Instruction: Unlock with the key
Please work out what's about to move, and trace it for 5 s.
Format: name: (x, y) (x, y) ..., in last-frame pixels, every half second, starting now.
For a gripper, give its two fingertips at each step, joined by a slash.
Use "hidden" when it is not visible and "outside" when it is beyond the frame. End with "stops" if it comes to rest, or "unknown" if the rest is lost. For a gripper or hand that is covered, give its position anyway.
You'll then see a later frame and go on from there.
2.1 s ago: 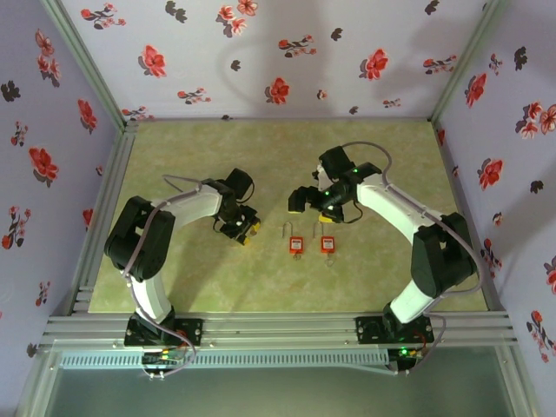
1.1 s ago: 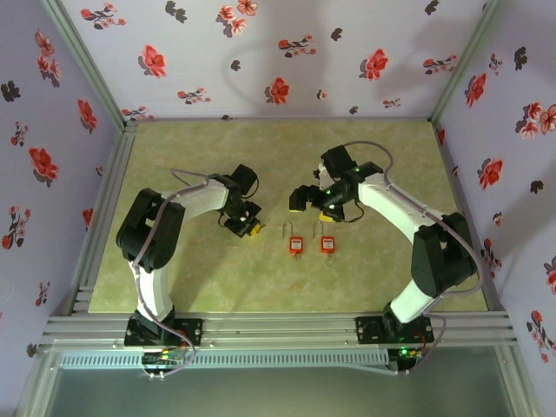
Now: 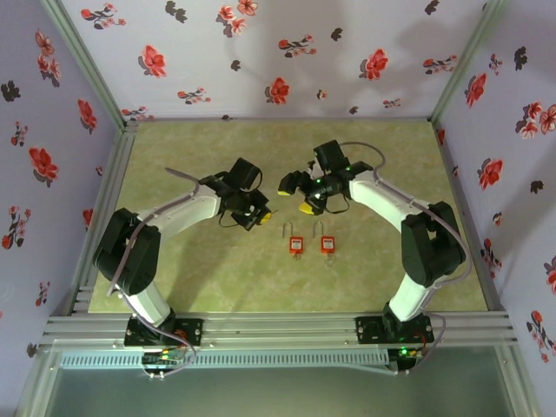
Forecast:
small silver key: (273, 213) (278, 205) (278, 208) (286, 188) (292, 175) (295, 171) (297, 171) (296, 175) (296, 173) (299, 165) (301, 158)
robot's left gripper: (267, 217)/(267, 217) (274, 207)/(274, 207) (277, 207)/(277, 207) (281, 198)/(281, 198) (292, 166)/(292, 166) (298, 166)/(298, 166) (300, 168)/(300, 168) (299, 173)/(299, 173) (299, 177)/(299, 177) (291, 177)/(296, 165) (302, 165)/(304, 154)
robot's right gripper: (280, 193)/(299, 207) (275, 197)/(287, 207) (278, 200)/(288, 208) (282, 190)/(292, 207) (292, 159)/(294, 181) (293, 150)/(290, 171) (293, 157)/(292, 168) (294, 163)/(294, 163) (294, 167)/(294, 167) (301, 159)/(301, 159) (303, 145)/(303, 145)

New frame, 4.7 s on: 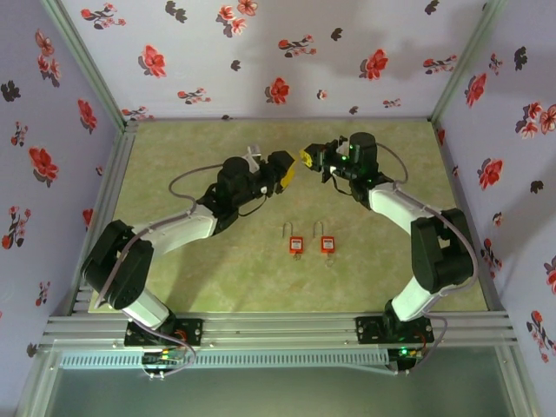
small silver key: (300, 162) (302, 155) (302, 157) (301, 158) (301, 161) (301, 157) (307, 159) (312, 162) (313, 165) (313, 171) (316, 177)
robot's left gripper: (294, 171)/(297, 158) (304, 163)/(305, 154) (303, 160)/(304, 153) (302, 155)/(302, 155) (301, 162)/(301, 162) (300, 160)/(300, 160) (306, 161)/(306, 161) (310, 163)/(310, 163) (304, 169)/(310, 164) (271, 160)/(292, 168) (281, 164)/(292, 185)
robot's right gripper: (301, 152)/(301, 152) (302, 145)/(302, 145) (298, 147)/(298, 147) (298, 147)/(298, 147) (301, 140)/(304, 155) (315, 133)/(318, 149) (311, 147)/(314, 157) (308, 155)/(308, 156) (309, 161)/(309, 161) (311, 165)/(311, 166) (312, 171)/(312, 171)

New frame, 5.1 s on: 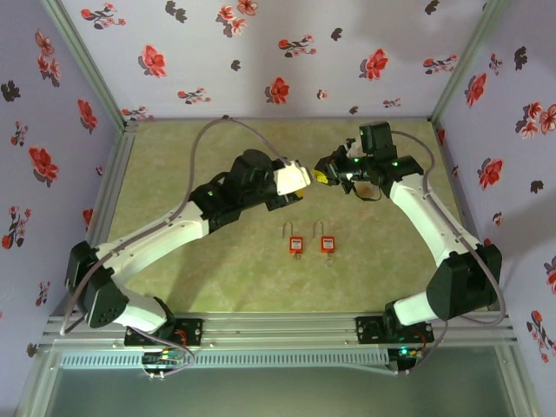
small silver key: (316, 177) hidden (311, 163) (312, 165) (311, 166) hidden hidden hidden hidden hidden (309, 168)
robot's left gripper: (292, 168)/(300, 188) (310, 173)/(315, 188) (301, 175)/(315, 191) (297, 158)/(311, 177) (303, 164)/(310, 182) (305, 165)/(308, 175) (307, 168)/(308, 171) (309, 170)/(309, 171) (316, 178)/(316, 178) (315, 178)/(315, 179) (311, 175)/(311, 175)
robot's right gripper: (312, 172)/(312, 172) (312, 173)/(312, 173) (309, 158)/(309, 159) (306, 156)/(307, 157) (305, 158)/(305, 159) (304, 160)/(305, 160) (305, 161)/(305, 161) (306, 161)/(306, 161) (303, 157)/(306, 167) stops

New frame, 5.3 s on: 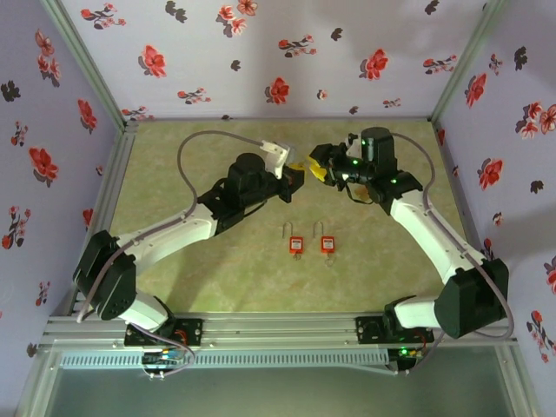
small silver key: (306, 164) (307, 158) (307, 153) (305, 152) (305, 152) (305, 151) (304, 151) (304, 152) (304, 153) (305, 161) (305, 168)
robot's left gripper: (306, 170)/(306, 170) (311, 161)/(311, 161) (311, 158)/(311, 158) (306, 162)/(313, 164) (297, 158)/(305, 159) (304, 152)/(307, 149) (303, 152)/(305, 150) (303, 156)/(304, 154) (304, 156)/(304, 156) (300, 167)/(300, 167) (304, 169)/(304, 169)
robot's right gripper: (307, 157)/(311, 166) (307, 139)/(308, 149) (305, 141)/(306, 146) (304, 142)/(304, 143) (304, 145)/(304, 145) (304, 145)/(304, 146) (303, 145)/(303, 146) (302, 145)/(302, 146) (302, 145)/(302, 146) (345, 151)/(359, 169) (358, 199)/(376, 212)

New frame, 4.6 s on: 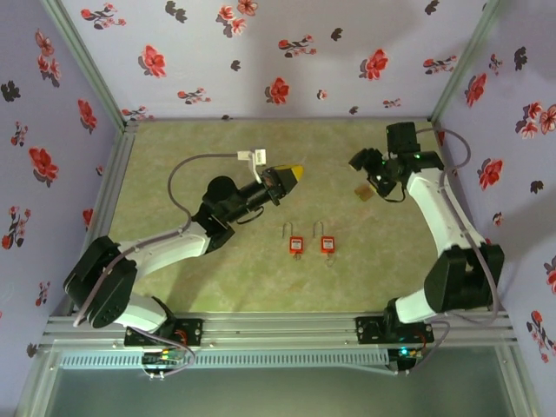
small silver key: (305, 163) (305, 169) (300, 174) (298, 178) (299, 181) (301, 184) (301, 188) (299, 191) (297, 193) stops
robot's left gripper: (302, 168)/(302, 168) (303, 172)/(303, 172) (297, 183)/(297, 183) (296, 184)/(296, 184) (297, 185)/(297, 185) (301, 189)/(301, 189) (301, 192)/(301, 192) (299, 197)/(299, 197) (295, 201)/(295, 201) stops
robot's right gripper: (353, 166)/(369, 184) (359, 197)/(376, 210) (356, 187)/(372, 199) (358, 189)/(370, 198) (360, 191)/(369, 197) (360, 194)/(366, 198) (355, 185)/(370, 195) (351, 185)/(366, 197) (347, 184)/(362, 195) (347, 188)/(361, 197) (349, 189)/(359, 196)

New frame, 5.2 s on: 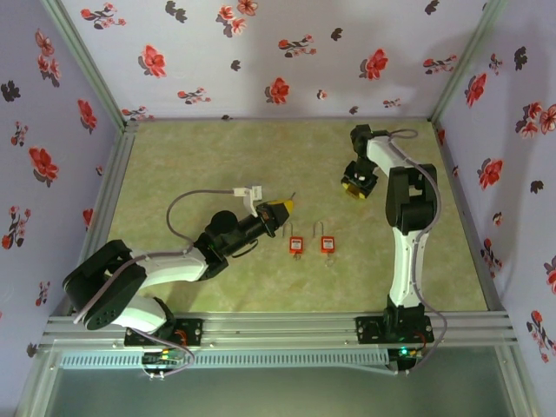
small silver key: (293, 196) (316, 191) (326, 190) (327, 188) (325, 185) (323, 185) (322, 185) (320, 184) (319, 182) stops
brass padlock: (354, 189) (349, 171) (341, 169) (337, 174) (333, 176) (331, 176) (330, 176) stops
robot's left gripper: (292, 202)/(292, 202) (315, 196)/(315, 196) (327, 196)/(327, 196) (325, 193)/(325, 193) (322, 190)/(323, 190) (321, 191)/(321, 191) (320, 190)/(320, 190) (320, 189)/(320, 189) (318, 188)/(318, 188) (316, 186)/(316, 186) (317, 184)/(317, 184)
robot's right gripper: (348, 189)/(359, 196) (339, 168)/(350, 176) (333, 164)/(343, 173) (327, 170)/(338, 179) (324, 173)/(334, 182) (323, 171)/(333, 181) (322, 170)/(333, 180) (319, 171)/(330, 180) stops

